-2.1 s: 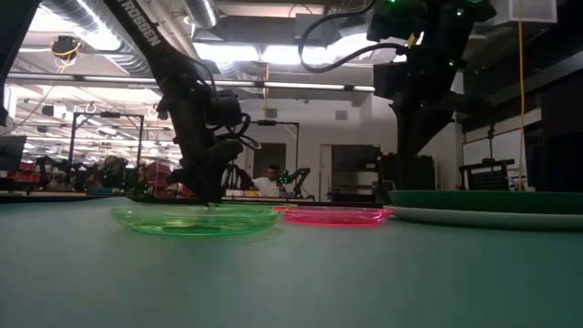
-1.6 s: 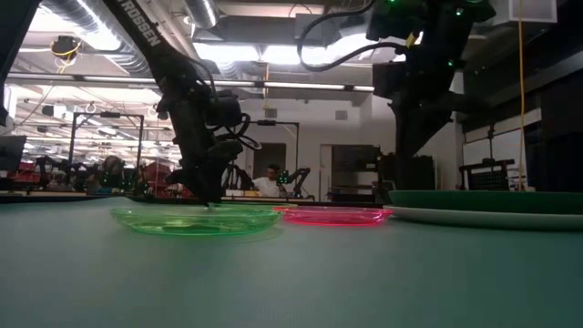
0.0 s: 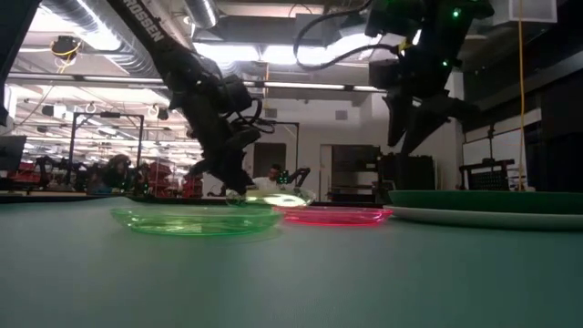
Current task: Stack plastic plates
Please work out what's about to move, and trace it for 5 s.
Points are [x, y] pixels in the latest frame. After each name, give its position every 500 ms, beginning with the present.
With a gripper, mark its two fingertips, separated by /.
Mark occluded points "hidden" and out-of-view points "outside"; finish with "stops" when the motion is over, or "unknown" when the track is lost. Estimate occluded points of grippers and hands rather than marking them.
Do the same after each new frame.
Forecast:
translucent green plastic plate: [271, 196] [300, 179] [338, 148] [352, 132] [363, 119] [361, 120] [356, 123] [356, 123] [358, 125] [364, 127] [403, 140]
robot's left gripper: [244, 193]/[244, 193] [272, 168]/[272, 168] [305, 137]/[305, 137] [324, 111]/[324, 111] [327, 104]/[327, 104] [326, 104]/[326, 104] [323, 104]/[323, 104] stops
robot's right gripper: [402, 154]/[391, 146] [387, 104]/[381, 96] [367, 98]/[366, 93] [359, 96]/[359, 92] [358, 96]/[359, 93] [358, 96]/[359, 93] [358, 95]/[359, 93] [359, 95]/[359, 94] [359, 94]/[359, 94] [361, 96]/[361, 96] [383, 111]/[383, 111]

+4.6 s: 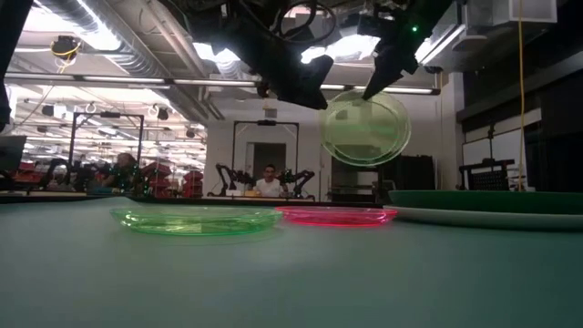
translucent green plastic plate: [365, 128] [413, 143] [461, 159] [496, 171] hidden hidden hidden hidden hidden hidden hidden
robot's left gripper: [321, 105]/[326, 105] [318, 110]/[323, 110] [317, 114]/[321, 114] [317, 114]/[321, 114] [317, 114]/[321, 114] [317, 114]/[321, 114] [321, 121]/[325, 120] [288, 155]/[294, 153] [285, 167]/[292, 164] [279, 208]/[287, 206] [278, 219]/[286, 218]
robot's right gripper: [364, 99]/[364, 99] [387, 115]/[387, 115] [436, 134]/[436, 134] [452, 158]/[452, 158] [452, 162]/[452, 162] [454, 163]/[450, 164] [452, 163]/[449, 164] [450, 163]/[447, 164] [436, 162]/[433, 162] [431, 162]/[428, 161] [430, 162]/[428, 161]

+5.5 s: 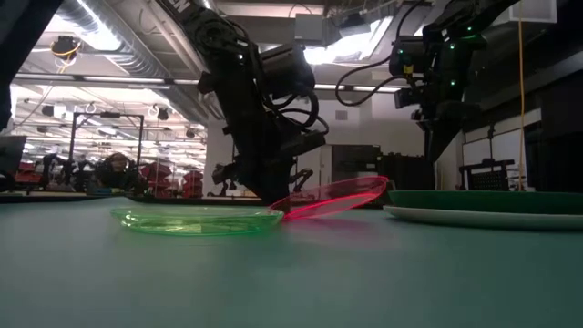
translucent pink plastic plate: [329, 199] [345, 215] [348, 211] [367, 178] [381, 149] [376, 148] [370, 145] [371, 138] [370, 139] [369, 138] [374, 129]
robot's left gripper: [284, 219]/[284, 219] [299, 213]/[299, 213] [305, 206]/[305, 206] [315, 162]/[315, 162] [341, 137]/[341, 137] [334, 140]/[334, 140] [330, 136]/[330, 136] [333, 124]/[333, 124] [331, 128]/[331, 128] [330, 126]/[330, 126] [335, 118]/[335, 118]
robot's right gripper: [430, 161]/[427, 161] [429, 161]/[426, 160] [426, 161]/[424, 160] [429, 161]/[426, 160] [426, 145]/[424, 145] [412, 120]/[411, 122] [397, 111]/[397, 113] [397, 111]/[397, 113] [397, 112]/[397, 114] [394, 108]/[394, 111] [393, 109]/[393, 111]

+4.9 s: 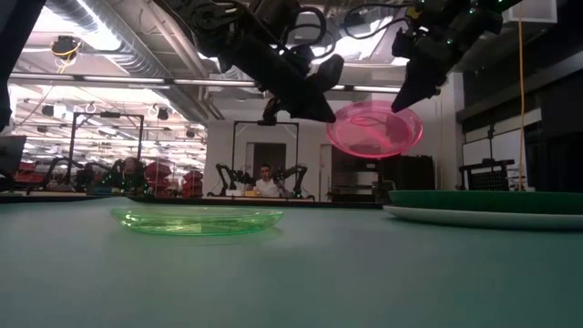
translucent pink plastic plate: [373, 129] [374, 128] [375, 129] [388, 131] [432, 139] [483, 153] [489, 168] [493, 176] [494, 178] hidden hidden
robot's left gripper: [334, 118]/[334, 118] [335, 117]/[335, 117] [335, 117]/[335, 117] [334, 118]/[338, 116] [336, 117]/[341, 114] [335, 118]/[341, 115] [335, 119]/[340, 117] [335, 119]/[340, 117] [335, 119]/[340, 116] [340, 120]/[345, 117] [323, 133]/[326, 130]
robot's right gripper: [393, 108]/[393, 111] [393, 109]/[393, 110] [392, 110]/[392, 110] [393, 110]/[393, 110] [433, 127]/[433, 127] [456, 134]/[456, 134] [458, 153]/[458, 153] [460, 165]/[460, 165] stops

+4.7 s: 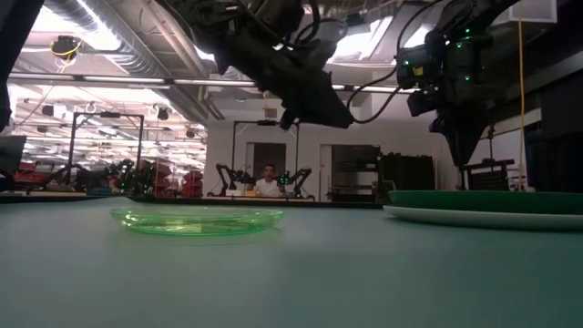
translucent green plastic plate: [196, 220] [196, 220] [196, 220] [196, 216] [198, 214] [202, 220] [203, 217] [208, 211] [282, 210] [309, 193] [335, 175]
robot's left gripper: [350, 122]/[353, 118] [279, 146]/[282, 143] [195, 182]/[194, 181] [164, 198]/[165, 197] [155, 212]/[156, 210] [173, 212]/[174, 210] [183, 220]/[186, 219] [193, 219]/[193, 219] [248, 202]/[248, 202] [282, 181]/[282, 181] [307, 157]/[307, 157]
robot's right gripper: [462, 164]/[458, 166] [461, 164]/[457, 166] [458, 164]/[454, 166] [458, 164]/[454, 166] [458, 164]/[454, 166] [457, 164]/[454, 166] [457, 164]/[453, 165] [455, 164]/[452, 165] [453, 163]/[449, 165] [435, 147]/[432, 149] [396, 124]/[395, 126]

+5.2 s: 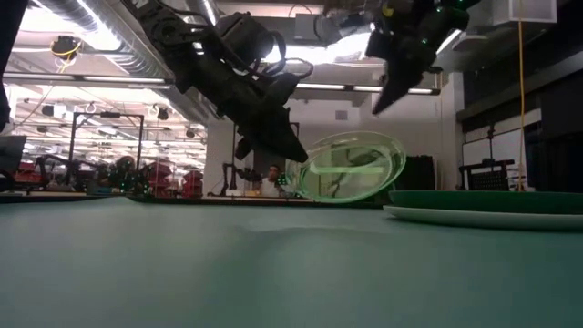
translucent green plastic plate: [345, 168] [345, 168] [345, 168] [346, 168] [346, 168] [356, 159] [353, 162] [351, 165] [353, 164] [355, 165] [359, 168]
robot's left gripper: [305, 158]/[305, 158] [305, 159]/[305, 159] [305, 158]/[305, 158] [305, 158]/[305, 158] [305, 158]/[305, 158] [312, 149]/[312, 149] [313, 149]/[313, 149] [308, 154]/[308, 154] stops
robot's right gripper: [377, 112]/[375, 114] [353, 90]/[350, 92] [351, 112]/[349, 112] [349, 128]/[347, 128] [349, 134]/[347, 133] [352, 138]/[350, 137] stops

